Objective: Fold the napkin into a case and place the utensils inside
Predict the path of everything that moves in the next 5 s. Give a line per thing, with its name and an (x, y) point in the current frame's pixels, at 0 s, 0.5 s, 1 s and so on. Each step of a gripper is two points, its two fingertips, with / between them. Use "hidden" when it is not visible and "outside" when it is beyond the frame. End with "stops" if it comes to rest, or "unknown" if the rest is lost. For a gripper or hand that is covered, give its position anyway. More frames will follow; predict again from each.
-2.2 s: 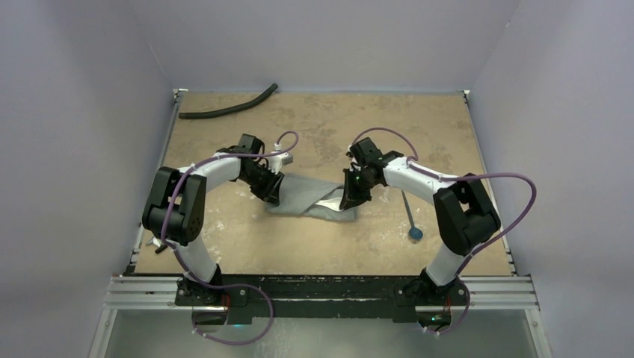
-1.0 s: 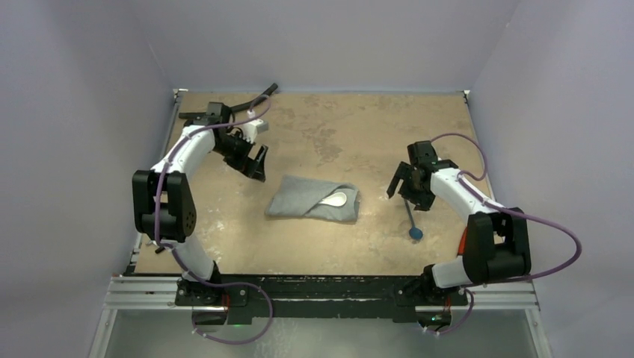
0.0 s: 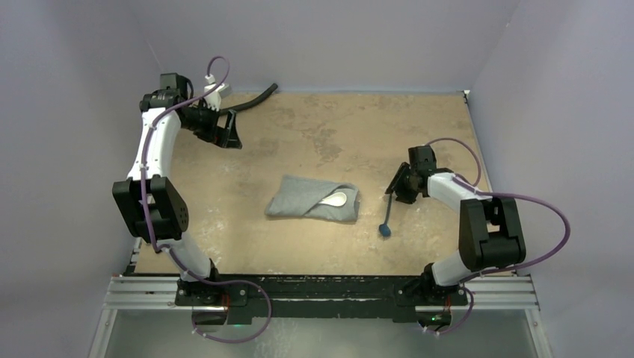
blue spoon: (386, 216) (381, 214) (379, 210) (345, 149) (325, 159) (305, 170) (285, 182) (281, 170) (282, 162) (282, 161) (301, 166)
robot's left gripper: (222, 137)/(242, 145) (225, 144)/(244, 151) (227, 143)/(245, 151) (254, 140)/(258, 168) (277, 146)/(270, 174) (279, 152)/(272, 167) (274, 164)/(274, 165) (266, 156)/(266, 157) (267, 150)/(267, 151) (267, 150)/(267, 151) (271, 143)/(270, 165)
robot's right gripper: (387, 192)/(396, 198) (383, 209)/(393, 214) (382, 205)/(382, 205) (344, 146)/(344, 146) (297, 183)/(297, 183) (286, 184)/(286, 184) (280, 182)/(281, 182) (307, 179)/(312, 181) (306, 172)/(311, 177) (305, 168)/(308, 171) (316, 169)/(316, 169)

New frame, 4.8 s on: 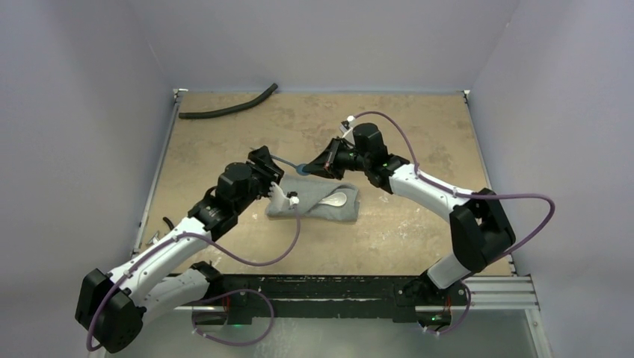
blue spoon: (282, 161) (337, 176) (350, 211) (346, 212) (331, 209) (316, 205) stops
robot's left gripper: (268, 147)/(264, 159) (266, 171)/(272, 191) (267, 197)/(275, 206) (271, 198)/(276, 205) (271, 199)/(276, 204) (272, 201)/(276, 205) (272, 202)/(275, 207) (266, 202)/(270, 207) (250, 166)/(266, 179) (244, 172)/(265, 181) (232, 162)/(257, 171)
robot's right gripper: (305, 169)/(305, 169) (361, 184)/(361, 184) (375, 215)/(375, 215) (370, 214)/(370, 214) (353, 211)/(353, 211) (339, 207)/(339, 207) (328, 201)/(336, 204) (331, 199)/(352, 202) (368, 150)/(395, 156) (412, 147)/(439, 157) (418, 148)/(444, 158)

